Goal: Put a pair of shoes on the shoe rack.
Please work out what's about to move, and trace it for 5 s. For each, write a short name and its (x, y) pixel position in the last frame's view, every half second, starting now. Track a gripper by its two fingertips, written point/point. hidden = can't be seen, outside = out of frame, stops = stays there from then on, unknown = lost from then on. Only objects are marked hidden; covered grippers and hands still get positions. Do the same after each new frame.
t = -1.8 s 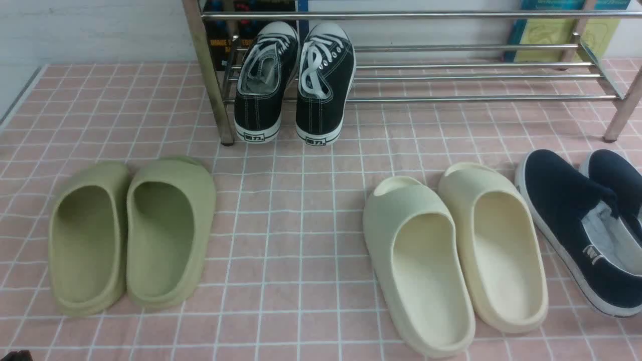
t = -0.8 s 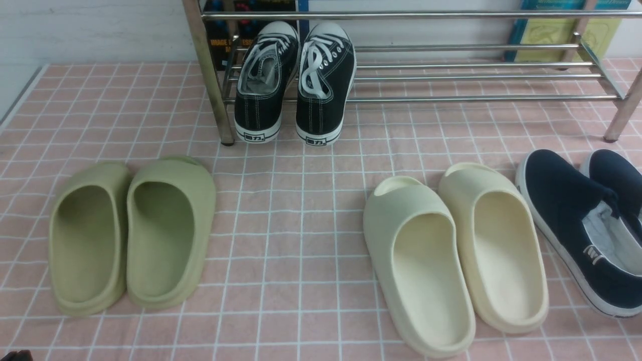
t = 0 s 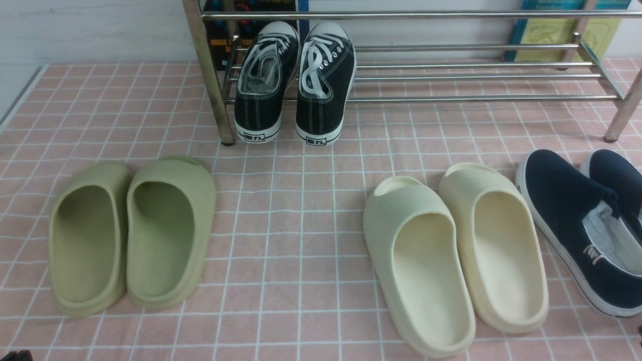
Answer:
navy slip-on shoe: (586, 232) (586, 232) (586, 232) (585, 224) (583, 185) (581, 145) (550, 116) (520, 87) (490, 58) (480, 68) (478, 70)
robot's left gripper: (20, 356)/(27, 357) (19, 356)/(27, 357) (19, 356)/(28, 357) (18, 356)/(28, 357) (16, 356)/(28, 357) (15, 356)/(28, 357) (14, 356)/(29, 357) (9, 355)/(25, 356) stops
robot's right gripper: outside outside outside (606, 258)/(632, 246) (577, 276)/(584, 272) (583, 185)/(586, 184) (538, 140)/(540, 139) (492, 103)/(495, 102) (476, 78)/(482, 76) (495, 55)/(532, 44) (636, 221)/outside

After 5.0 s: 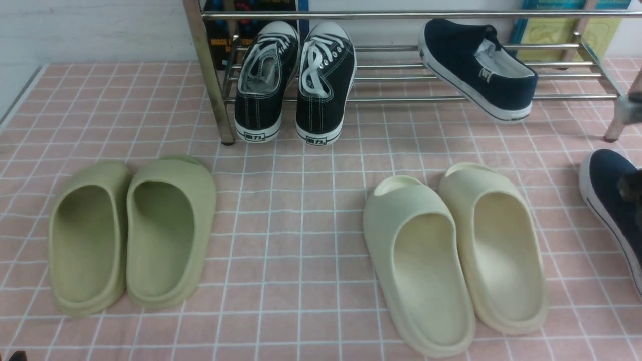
navy slip-on shoe: (627, 220) (627, 220) (611, 156) (588, 94) (554, 64) (541, 67) (539, 72) stops
robot's right gripper: (636, 221)/outside (630, 270)/outside (625, 186)/(627, 186) (589, 127)/(590, 127) (540, 87)/(542, 87) (537, 81)/(565, 73) (601, 58)/(603, 58) outside outside outside outside

